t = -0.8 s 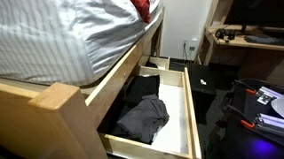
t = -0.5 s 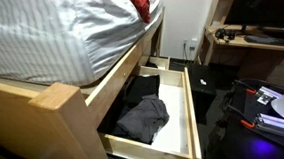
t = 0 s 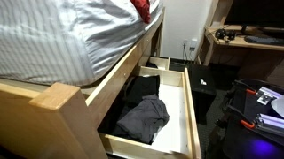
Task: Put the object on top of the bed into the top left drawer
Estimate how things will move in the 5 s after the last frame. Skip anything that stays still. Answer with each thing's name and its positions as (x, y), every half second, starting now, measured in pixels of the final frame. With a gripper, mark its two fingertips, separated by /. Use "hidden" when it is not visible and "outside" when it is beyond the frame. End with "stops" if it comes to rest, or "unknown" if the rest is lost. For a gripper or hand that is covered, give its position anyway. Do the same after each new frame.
red shirt: (142, 7) (142, 7) (142, 7) (142, 7) (142, 7) (142, 7) (142, 7) (142, 7) (142, 7) (144, 7) (148, 5)

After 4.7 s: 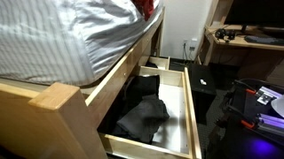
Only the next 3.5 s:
red shirt: (145, 6) (152, 4) (159, 5) (171, 24) (165, 39) (157, 61) (158, 72) (161, 77)
black robot gripper: outside outside outside outside (163, 11)/(166, 11) (159, 33)/(161, 34) (160, 46)/(163, 47) (163, 55)/(166, 56)

